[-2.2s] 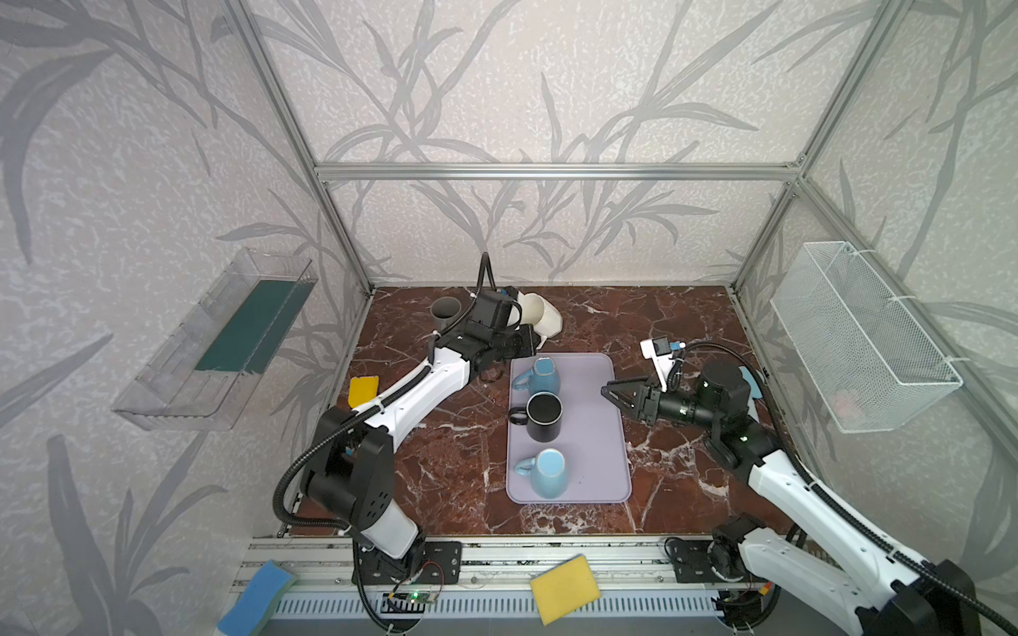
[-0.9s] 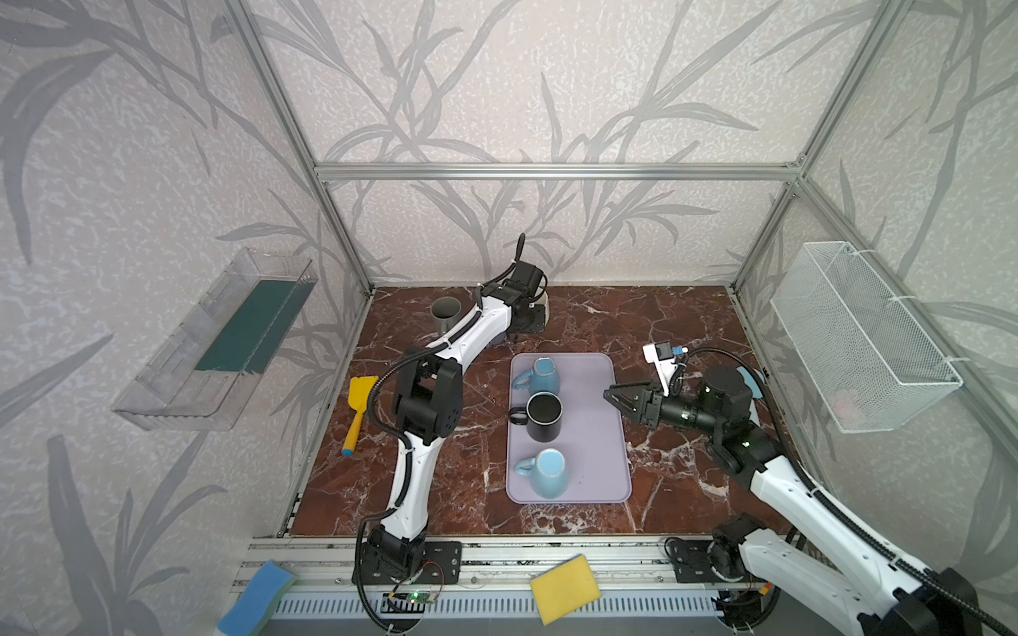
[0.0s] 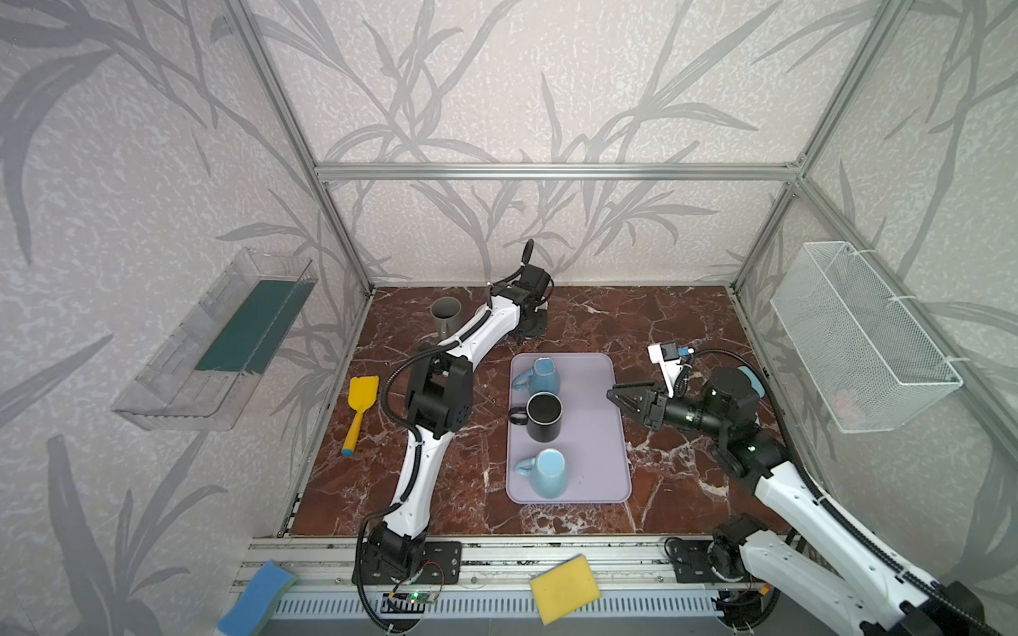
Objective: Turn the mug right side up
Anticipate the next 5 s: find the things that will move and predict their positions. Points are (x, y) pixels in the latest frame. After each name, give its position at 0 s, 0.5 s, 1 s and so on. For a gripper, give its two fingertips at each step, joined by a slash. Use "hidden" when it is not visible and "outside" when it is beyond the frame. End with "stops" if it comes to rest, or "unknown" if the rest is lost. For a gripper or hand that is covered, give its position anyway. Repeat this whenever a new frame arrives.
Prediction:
robot's left gripper: (528, 329)/(533, 330) (530, 331)/(535, 331) (531, 330)/(535, 330) (528, 327)/(535, 327) (528, 323)/(535, 323) (521, 311)/(529, 312) (507, 347)/(516, 349) (515, 361)/(523, 363) (514, 371)/(519, 373) stops

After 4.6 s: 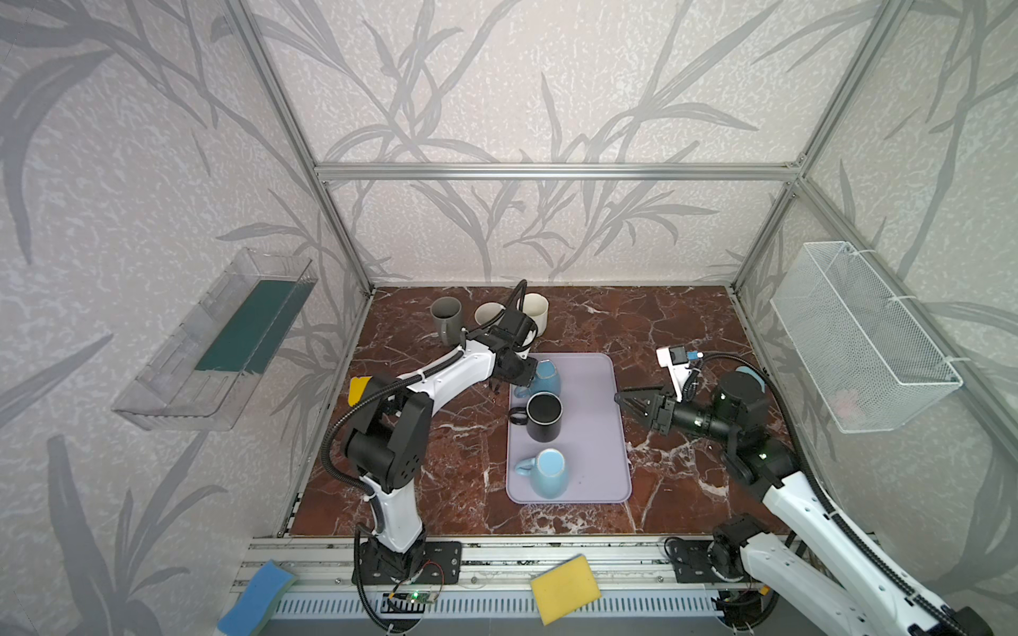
blue mug with red flower: (542, 378) (542, 378) (542, 378) (542, 378) (543, 378) (545, 377) (548, 374) (550, 372) (550, 372) (549, 372) (555, 358)
robot's left gripper: (523, 375)/(526, 376) (521, 370)/(525, 372) (523, 379)/(529, 381) (523, 381)/(532, 385) (524, 386)/(533, 390) (527, 385)/(536, 390) (532, 380)/(541, 385) (535, 380)/(543, 385) (538, 381)/(542, 384) (539, 382)/(542, 384) (543, 368)/(547, 371)

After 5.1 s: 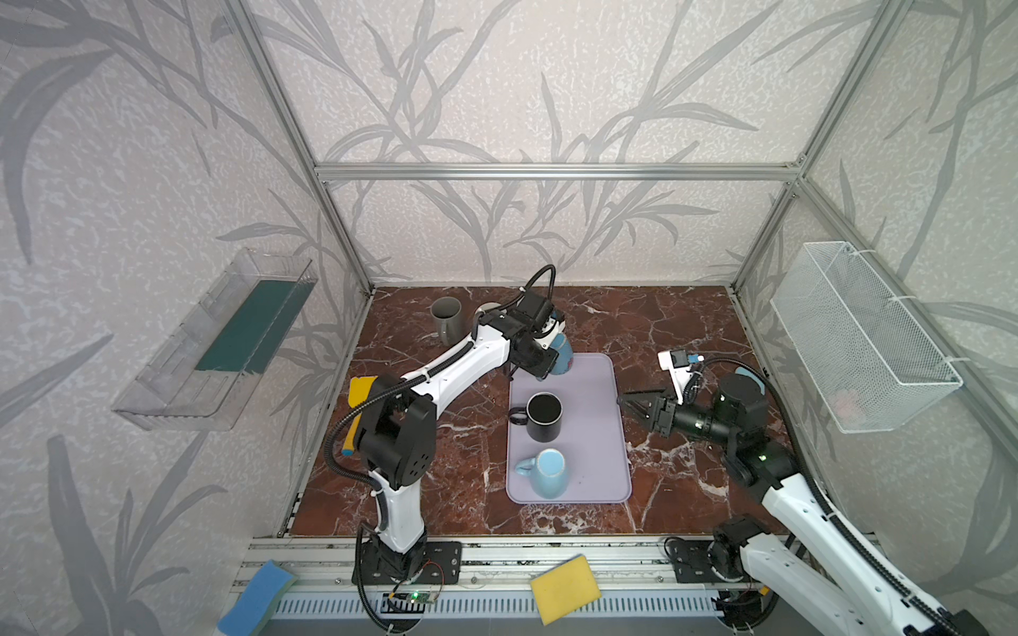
blue mug with red flower: (557, 355) (568, 343) (577, 339) (586, 335) (593, 334) (598, 335) (603, 335) stops
robot's left gripper: (545, 365)/(549, 368) (558, 358)/(561, 359) (568, 358)/(571, 359) (578, 352)/(581, 353) (587, 360)/(590, 361) (592, 359)/(594, 360) (597, 359)/(599, 361) stops
robot's right gripper: (618, 399)/(624, 395) (616, 402)/(622, 399) (615, 401)/(621, 399) (611, 390)/(617, 388) (608, 376)/(614, 375) (606, 368)/(611, 368) (606, 360)/(607, 360) stops

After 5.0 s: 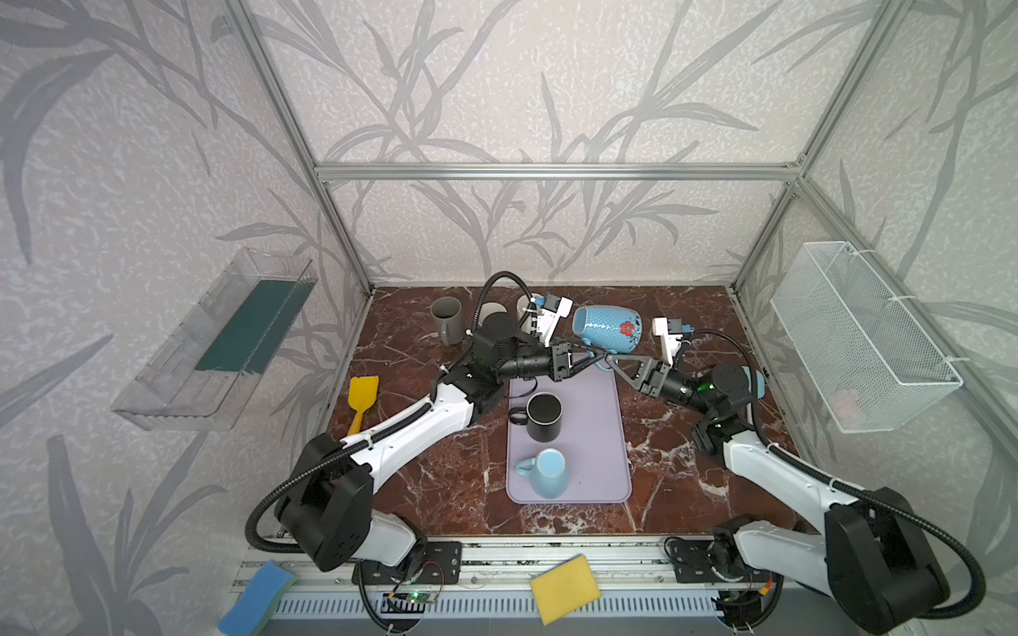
blue mug with red flower: (606, 329) (608, 335) (607, 339) (605, 343) (612, 343) (612, 347) (609, 347) (600, 343) (592, 336) (584, 329) (577, 328)
robot's left gripper: (600, 353)/(602, 354) (599, 357)/(602, 358) (595, 364)/(599, 365) (589, 369)/(594, 371) (576, 363)/(584, 366) (570, 362)/(579, 365) (555, 367)/(565, 370) (540, 380)/(550, 383) (529, 386)/(538, 389) (522, 391)/(531, 394) (519, 393)/(527, 395)
robot's right gripper: (607, 356)/(607, 356) (610, 362)/(610, 361) (609, 369)/(610, 369) (606, 374)/(607, 374) (613, 371)/(615, 371) (615, 373)/(618, 373) (615, 370)/(619, 371) (606, 366)/(611, 367) (600, 355)/(605, 357) (592, 348)/(597, 349) (584, 339)/(589, 340)

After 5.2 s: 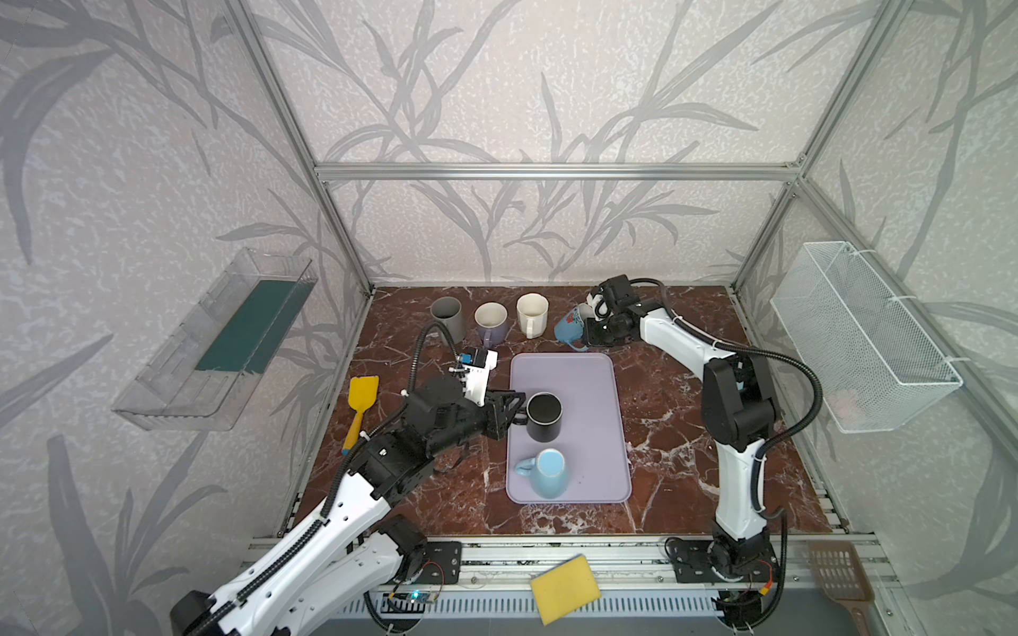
robot's left gripper: (516, 394)/(525, 396) (512, 395)/(521, 397) (505, 400)/(514, 402) (498, 403)/(507, 406) (496, 406)/(505, 408) stops

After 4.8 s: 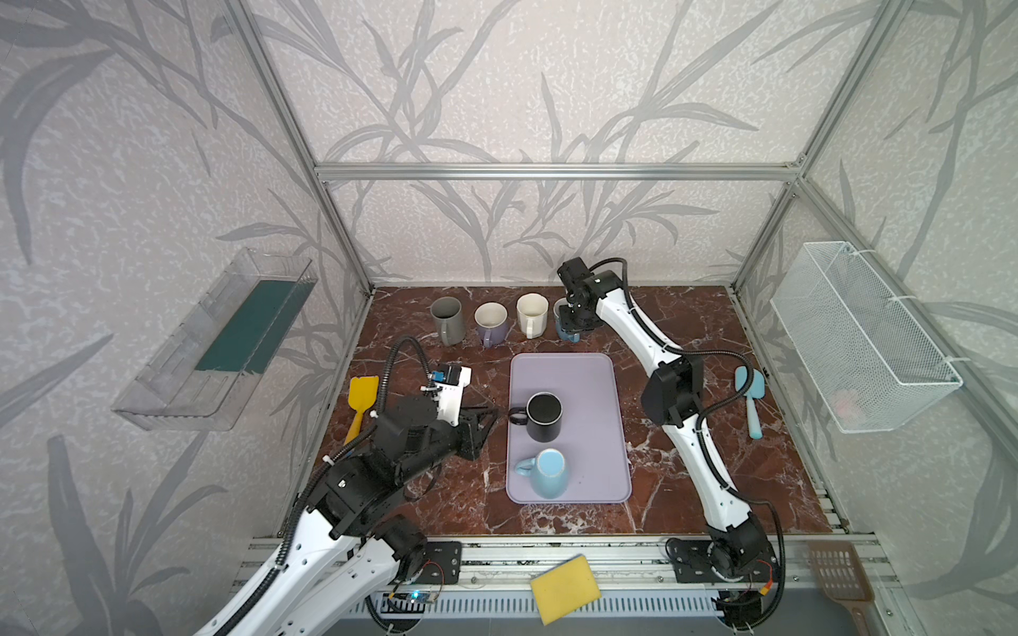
robot's left gripper: (490, 410)/(499, 412) (489, 410)/(499, 413) (489, 411)/(500, 413) (490, 410)/(502, 413) (491, 412)/(504, 414) (503, 419)/(515, 420) (520, 423)/(531, 424) (536, 430)/(546, 432) (557, 417)/(566, 419) (544, 403)/(557, 408) (519, 400)/(539, 411)
robot's right gripper: (569, 329)/(577, 328) (567, 328)/(576, 328) (565, 326)/(576, 326) (570, 325)/(581, 324) (591, 349)/(602, 348) (611, 376)/(621, 374) (614, 378)/(624, 376) (615, 378)/(624, 375) (619, 378)/(629, 375) stops

